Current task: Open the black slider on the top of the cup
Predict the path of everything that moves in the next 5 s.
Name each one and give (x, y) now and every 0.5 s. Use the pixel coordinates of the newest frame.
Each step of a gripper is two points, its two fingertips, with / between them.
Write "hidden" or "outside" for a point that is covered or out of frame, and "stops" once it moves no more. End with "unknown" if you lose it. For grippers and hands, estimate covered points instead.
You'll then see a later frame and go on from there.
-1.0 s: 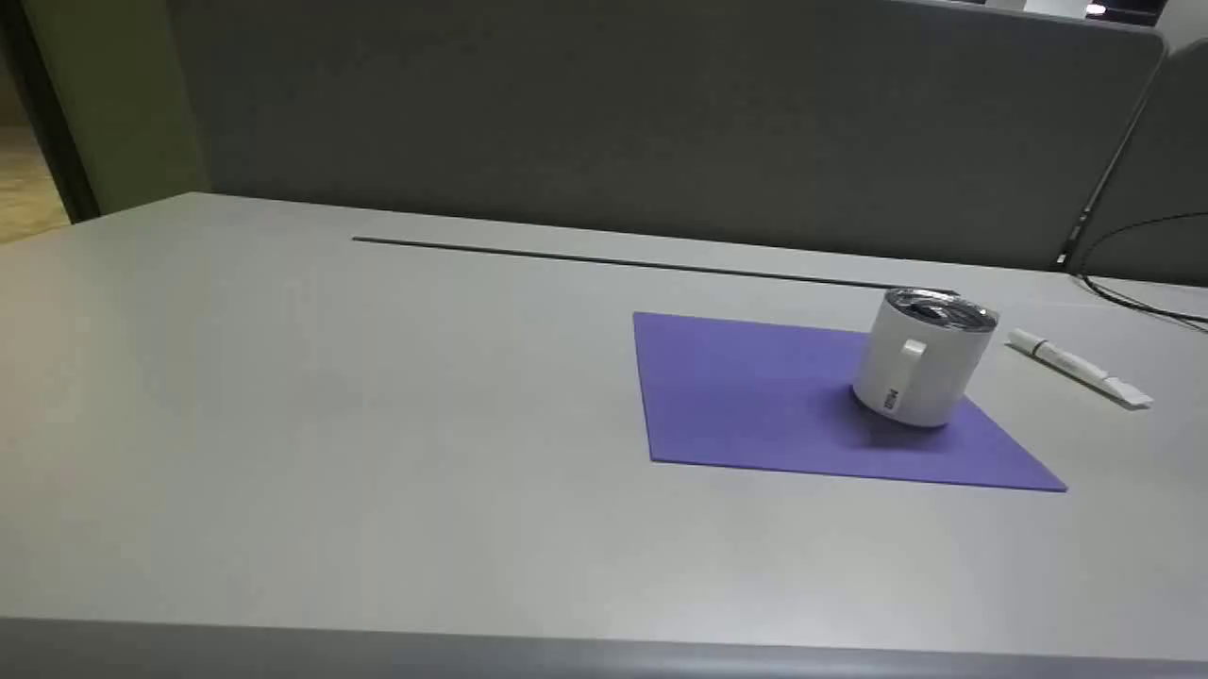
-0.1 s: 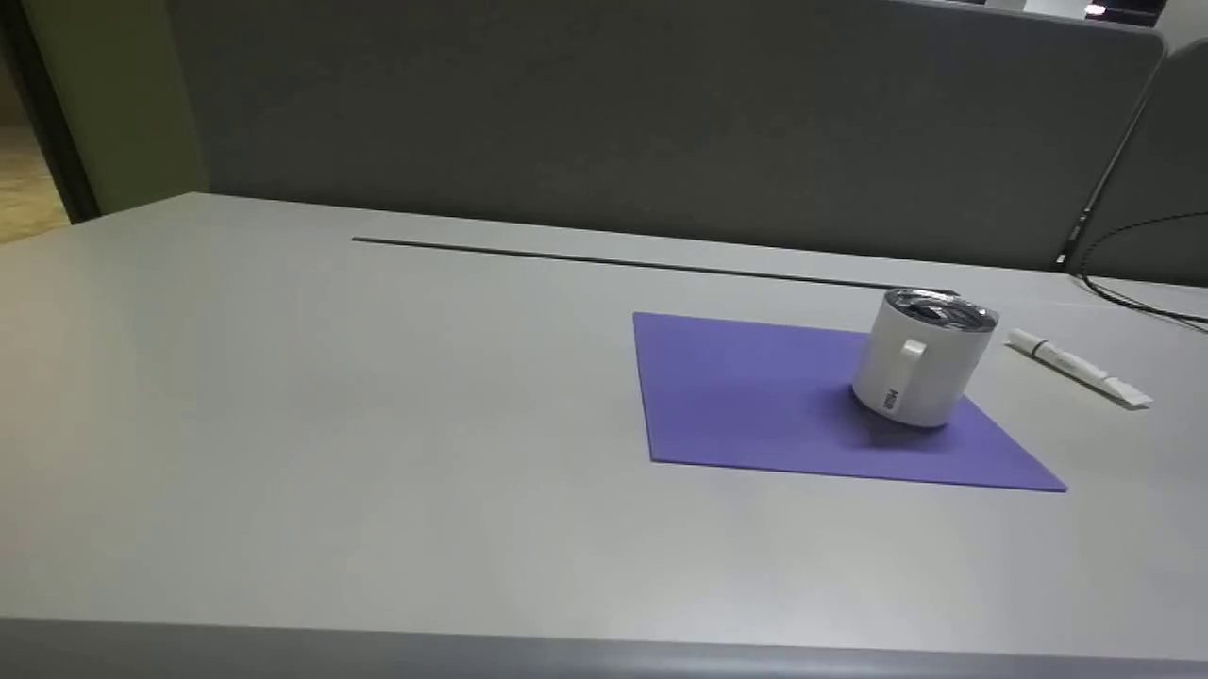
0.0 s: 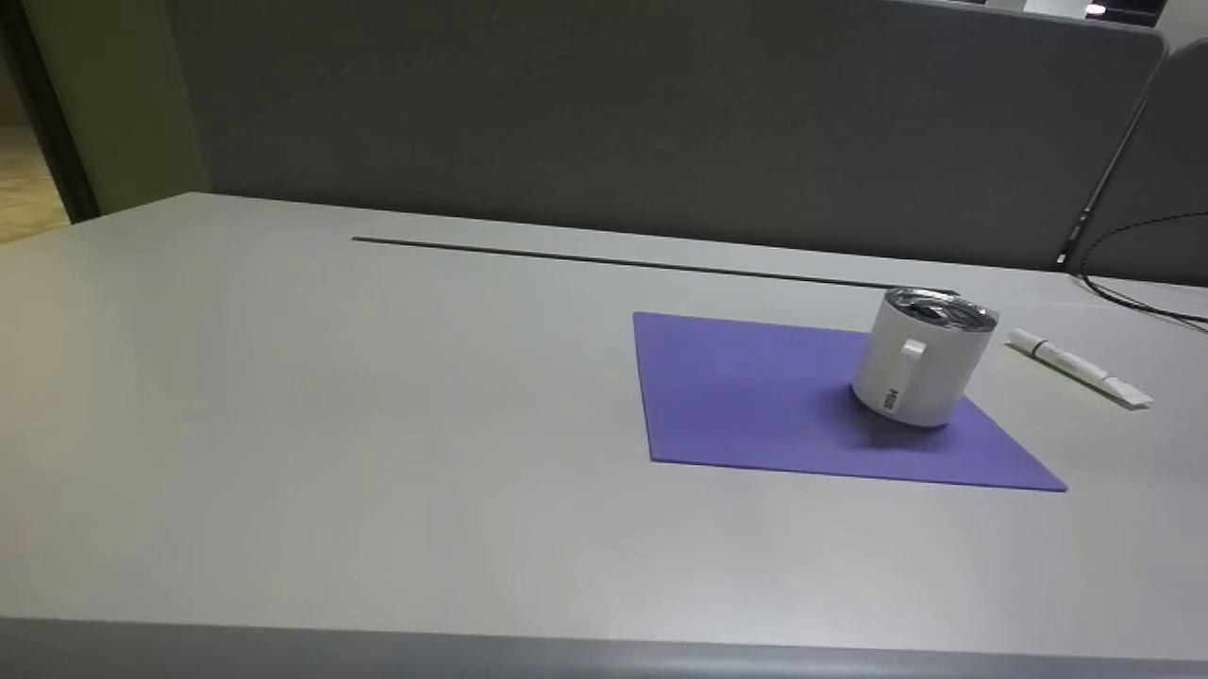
black robot gripper: outside (1060, 101)/(1111, 109) (959, 217)/(974, 221) (957, 223)/(972, 227) (934, 258)/(948, 264) (917, 284)/(931, 288) (903, 306)/(918, 310) (911, 309)/(926, 313) (915, 309)/(930, 312) (928, 267)/(945, 271) (956, 193)/(985, 197)

